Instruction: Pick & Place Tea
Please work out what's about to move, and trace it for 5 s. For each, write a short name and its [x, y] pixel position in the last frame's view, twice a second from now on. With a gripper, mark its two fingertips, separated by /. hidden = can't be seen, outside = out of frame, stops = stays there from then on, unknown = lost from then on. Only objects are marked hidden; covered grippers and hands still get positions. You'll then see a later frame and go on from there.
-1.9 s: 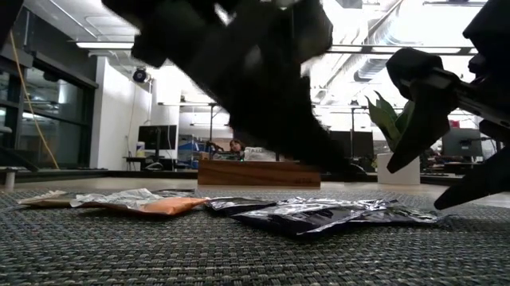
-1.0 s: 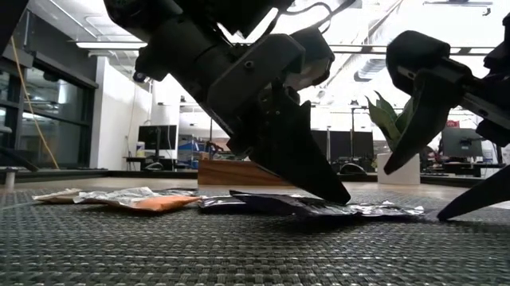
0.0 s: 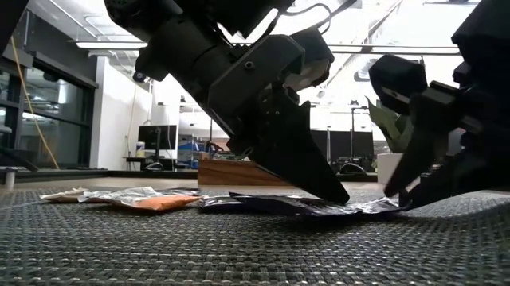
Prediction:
dark foil tea packet: [360, 208] [360, 208] [353, 204] [349, 187] [348, 163] [341, 146] [334, 130] [328, 118] [318, 103] [307, 90] [295, 95]
dark foil tea packet: [295, 206] [294, 207] [287, 210] stops
robot's left gripper: [340, 211]/[340, 211] [341, 211]/[341, 211] [344, 197]/[344, 197] [316, 157]/[316, 157] [301, 154]/[301, 154] [291, 86]/[291, 86] [298, 70]/[297, 68] [305, 74]/[294, 58] [304, 75]/[293, 56] [304, 86]/[295, 69] [310, 98]/[301, 80]
robot's right gripper: [400, 210]/[387, 200] [401, 210]/[401, 210] [396, 200]/[396, 200] [392, 187]/[392, 187] [371, 139]/[371, 139] [375, 123]/[375, 123] [357, 107]/[357, 107] [355, 105]/[355, 105] [344, 91]/[344, 91] [332, 78]/[332, 78] [316, 85]/[316, 85]

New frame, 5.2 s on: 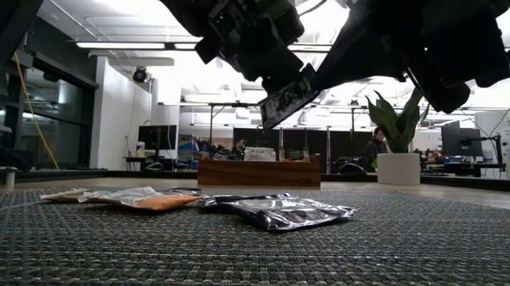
dark foil tea packet: [290, 97] [287, 98] [280, 97] [278, 92] [281, 88] [287, 93] [290, 111] [267, 109] [237, 114] [230, 132] [230, 145]
robot's left gripper: [312, 89]/[302, 70] [312, 87]/[301, 67] [305, 74]/[305, 73] [304, 71]/[304, 71] [308, 77]/[308, 77] [308, 92]/[308, 92] [305, 92]/[305, 92] [276, 90]/[276, 90] [234, 90]/[234, 90] [230, 115]/[230, 115] [232, 127]/[232, 127]
robot's right gripper: [313, 84]/[313, 84] [309, 84]/[309, 84] [309, 84]/[309, 84] [305, 78]/[304, 77] [312, 84]/[295, 58] [327, 82]/[317, 47] [355, 134]/[347, 113] [357, 143]/[353, 123] [343, 132]/[342, 115] [337, 128]/[338, 111] [337, 128]/[337, 111]

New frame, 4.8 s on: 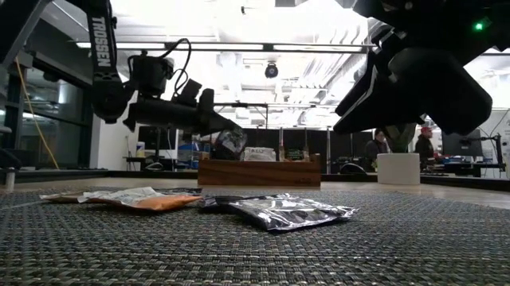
dark foil tea packet: [230, 143] [229, 148] [227, 162] [227, 162] [227, 162] [227, 162] [227, 162] hidden hidden hidden [227, 162]
robot's left gripper: [233, 122]/[233, 122] [231, 132]/[231, 132] [229, 133]/[233, 130] [233, 119]/[236, 115] [232, 112]/[232, 112] [238, 97]/[238, 97] [267, 123]/[267, 123] [269, 152]/[269, 152] [255, 186]/[255, 186] [240, 236]/[240, 236] [236, 241]/[236, 241]
robot's right gripper: [337, 127]/[337, 111] [337, 128]/[337, 111] [337, 129]/[337, 112] [339, 131]/[338, 114] [337, 150]/[332, 136] [332, 151]/[324, 140] [337, 155]/[331, 148] [357, 160]/[347, 155] [359, 157]/[348, 154] [369, 157]/[359, 162] [357, 152]/[372, 176]

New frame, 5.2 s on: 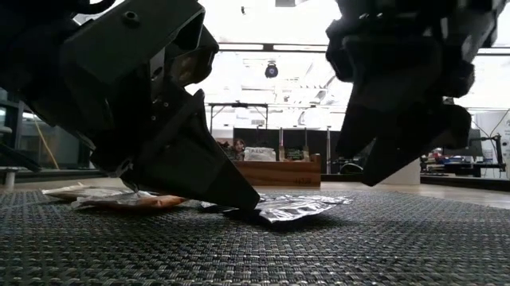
dark foil tea packet: [286, 208] [285, 207] [285, 206] [284, 206] [282, 206] [284, 192] [292, 158] [300, 125] [279, 124] [257, 122] [241, 111]
robot's left gripper: [235, 242]/[235, 242] [234, 240]/[234, 240] [234, 240]/[234, 240] [233, 240]/[233, 240] [234, 240]/[234, 240] [241, 212]/[241, 212] [208, 165]/[208, 166] [127, 149]/[127, 149] [101, 134]/[101, 134] stops
robot's right gripper: [346, 154]/[367, 181] [320, 146]/[349, 180] [303, 180]/[338, 216] [305, 179]/[330, 209] [319, 195]/[320, 197] [323, 199]/[323, 199] [335, 197]/[335, 197] [330, 115]/[330, 115] [294, 111]/[294, 111] [270, 113]/[270, 113] [251, 109]/[251, 109]

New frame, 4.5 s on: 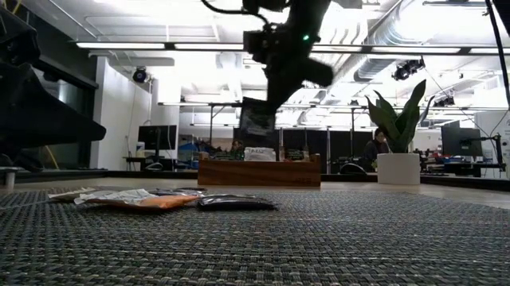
dark foil tea packet: [257, 122] [241, 111] [229, 107] [224, 123] [225, 146] [226, 151] [223, 153] [220, 156] stops
robot's left gripper: [102, 133]/[102, 133] [102, 133]/[102, 133] [102, 133]/[102, 133] [102, 134]/[102, 134] [100, 137]/[100, 137] [100, 138]/[100, 138] [99, 139]/[99, 139] [98, 142]/[98, 142] [147, 170]/[147, 170] [170, 178]/[170, 178] [169, 208]/[169, 208]
robot's right gripper: [270, 113]/[270, 113] [251, 109]/[251, 109] [237, 94]/[237, 94] [233, 120]/[233, 120] [234, 144]/[234, 144] [234, 146]/[234, 146] [234, 146]/[233, 145] [238, 147]/[236, 141] [237, 125]/[236, 120] [239, 119]/[238, 120] [223, 101]/[223, 112]

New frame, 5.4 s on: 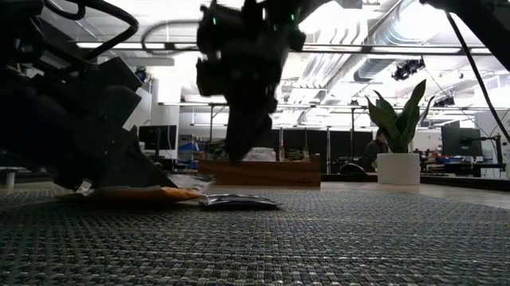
dark tea packet with green print: [182, 185] [182, 184] [182, 184] [182, 184] [180, 184] [178, 186] [177, 189] [182, 185] [207, 160] [226, 143] [237, 145]
orange tea packet: [140, 195] [140, 195] [140, 195] [140, 195] [141, 195] [139, 195] [133, 197] [123, 203] stops
robot's left gripper: [166, 214]/[166, 214] [164, 215]/[164, 215] [164, 215]/[164, 215] [164, 215]/[164, 216] [163, 216]/[164, 216] [163, 216]/[163, 216] [157, 187]/[159, 188] [147, 161]/[154, 161] [120, 161]/[128, 160] stops
robot's right gripper: [228, 150]/[231, 162] [205, 160]/[209, 174] [199, 155]/[203, 169] [196, 164]/[201, 173] [196, 178]/[201, 185] [199, 181]/[199, 181] [204, 184]/[204, 184] [207, 184]/[207, 184] [223, 143]/[223, 143] [237, 133]/[237, 133] [244, 135]/[244, 135]

